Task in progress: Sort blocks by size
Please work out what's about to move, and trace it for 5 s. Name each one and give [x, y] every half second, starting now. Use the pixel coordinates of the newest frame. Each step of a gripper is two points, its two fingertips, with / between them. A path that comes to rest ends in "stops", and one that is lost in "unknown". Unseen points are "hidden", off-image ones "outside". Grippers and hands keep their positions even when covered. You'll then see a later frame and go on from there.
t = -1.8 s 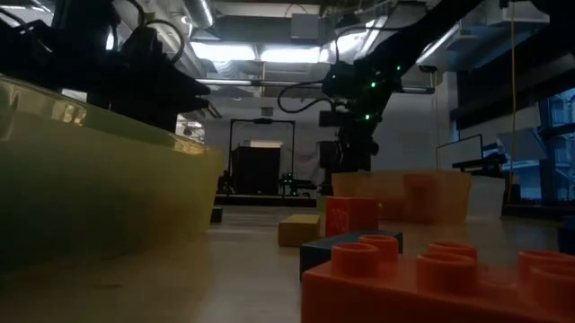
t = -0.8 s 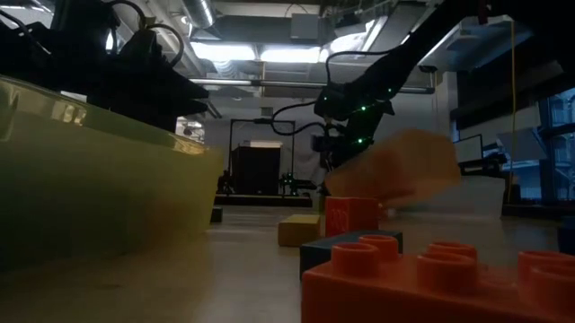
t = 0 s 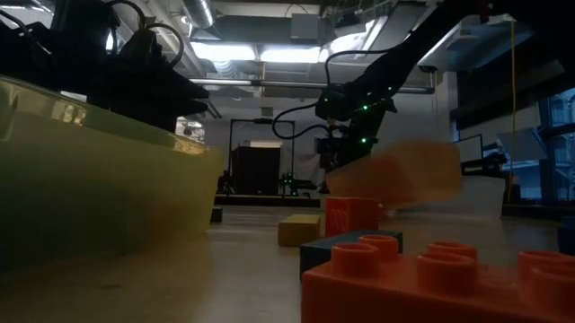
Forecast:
translucent orange tub: [394, 176] [395, 196] stops
yellow-green block: [331, 203] hidden hidden [381, 147] hidden hidden hidden hidden hidden hidden hidden
robot's left gripper: [207, 106]/[208, 96] [207, 106]/[208, 96] [207, 106]/[208, 96] [207, 107]/[208, 96] [217, 95]/[219, 85] [220, 92]/[222, 83] [221, 102]/[222, 92] [198, 152]/[194, 144] [184, 181]/[176, 177] [174, 206]/[166, 202] [190, 200]/[187, 198]
robot's right gripper: [337, 203]/[336, 202] [341, 179]/[340, 177] [354, 138]/[352, 136] [384, 148]/[380, 147] [383, 148]/[379, 146] [382, 148]/[379, 146] [385, 149]/[375, 144] [382, 148]/[371, 143] [378, 147]/[368, 143] [372, 146]/[363, 141] [372, 146]/[363, 141]

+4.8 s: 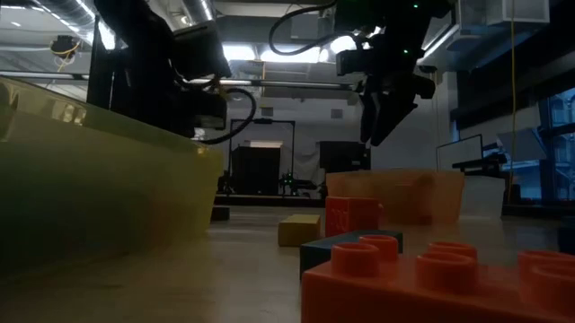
small dark block: [217, 214] [216, 213] [215, 213] [216, 212] [219, 210] [243, 158] [267, 106] [275, 89] [279, 84] [295, 86] [357, 91]
robot's left gripper: [184, 202]/[179, 200] [199, 193]/[197, 192] [205, 191]/[199, 192] [191, 206]/[182, 209] [194, 211]/[190, 212] [260, 144]/[261, 134] [300, 72]/[297, 58] [306, 45]/[301, 30] [307, 45]/[301, 29] [315, 59]/[308, 36] [293, 88]/[288, 66]
robot's right gripper: [372, 146]/[363, 141] [372, 146]/[363, 141] [372, 146]/[363, 141] [372, 146]/[364, 141] [371, 117]/[362, 116] [353, 70]/[339, 77] [325, 26]/[308, 33] [320, 28]/[306, 33] [318, 30]/[312, 32] [323, 38]/[318, 41] [380, 88]/[375, 86]

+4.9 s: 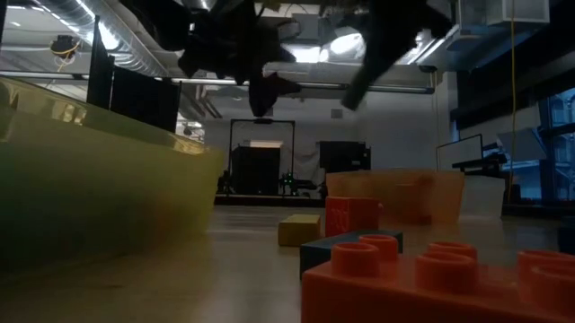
flat dark blue block: [571, 226] [571, 226] [571, 226] [571, 226] [571, 226] [571, 226] [571, 226] hidden [568, 214] [522, 173] [464, 161]
robot's left gripper: [300, 85]/[296, 60] [279, 96]/[273, 76] [250, 54]/[240, 36] [194, 61]/[185, 45] [180, 70]/[169, 55] [166, 57]/[153, 42] [158, 51]/[145, 35] stops
robot's right gripper: [365, 82]/[361, 81] [429, 106]/[426, 104] [440, 117]/[440, 116] [473, 103]/[475, 104] [551, 125]/[556, 122] [564, 183]/outside outside outside outside [516, 170]/[524, 172] [441, 157]/[448, 155]

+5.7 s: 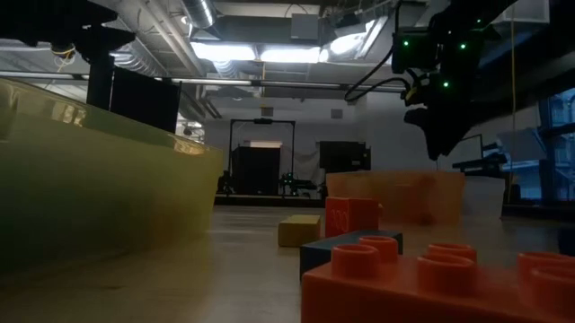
red toy brick: [352, 217] [352, 217] [352, 217] [352, 217] [354, 217] [357, 218] [329, 171] [292, 113] [256, 55] [180, 60] [119, 105]
robot's left gripper: [135, 37]/[120, 20] [145, 56]/[131, 39] [152, 63]/[140, 44] [152, 63]/[139, 45] [152, 63]/[139, 45] [152, 63]/[139, 45] [152, 64]/[139, 45] [152, 64]/[139, 45] [152, 64]/[139, 45] [153, 66]/[140, 48] [152, 70]/[140, 52]
robot's right gripper: [432, 160]/[444, 155] [395, 126]/[409, 136] [360, 68]/[374, 92] [353, 100]/[375, 127] [348, 158]/[376, 183] [328, 195]/[360, 221] [332, 217]/[361, 235] [327, 174]/[341, 187] [230, 52]/[239, 74] [167, 9]/[177, 29] [134, 29]/[157, 64]

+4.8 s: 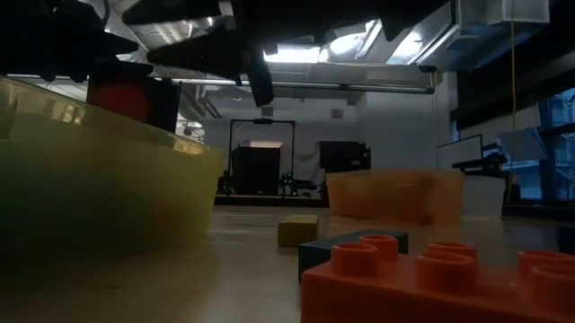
flat yellow block: [299, 231] [299, 231] [299, 231] [299, 231] [299, 231] [293, 231] [355, 228] [401, 226] stops
robot's left gripper: [152, 70]/[140, 51] [151, 75]/[140, 55] [151, 79]/[139, 59] [151, 78]/[139, 59] [151, 78]/[139, 59] [150, 84]/[139, 66] [150, 84]/[139, 66] [150, 84]/[139, 66] [150, 84]/[139, 66] [149, 87]/[138, 69] [146, 96]/[136, 78]
robot's right gripper: [131, 20]/[153, 55] [156, 32]/[173, 62] [253, 122]/[269, 142] [296, 173]/[314, 183] [273, 167]/[290, 181] [286, 209]/[304, 218] [370, 214]/[382, 215] [393, 188]/[405, 191] [393, 187]/[399, 190] [399, 182]/[374, 185] [430, 198]/[377, 188]

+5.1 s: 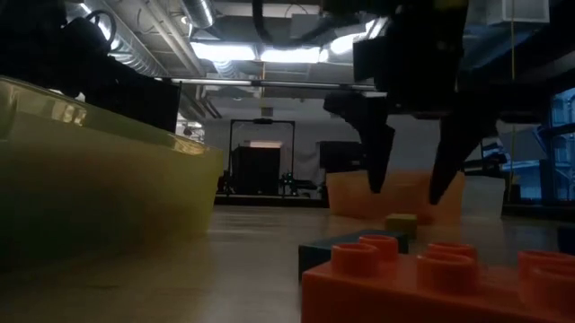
flat yellow block: [401, 226] [405, 227] [386, 185] [374, 151] [387, 151] [399, 150] [411, 151] [417, 153] hidden hidden hidden
robot's right gripper: [428, 202]/[375, 191] [437, 236]/[388, 225] [415, 227]/[393, 221] [374, 147]/[356, 143] [392, 130]/[381, 127] [400, 146]/[395, 145] [411, 153]/[410, 154] [420, 159]/[420, 160] [433, 166]/[433, 167] [432, 147]/[433, 148] [429, 101]/[429, 109]

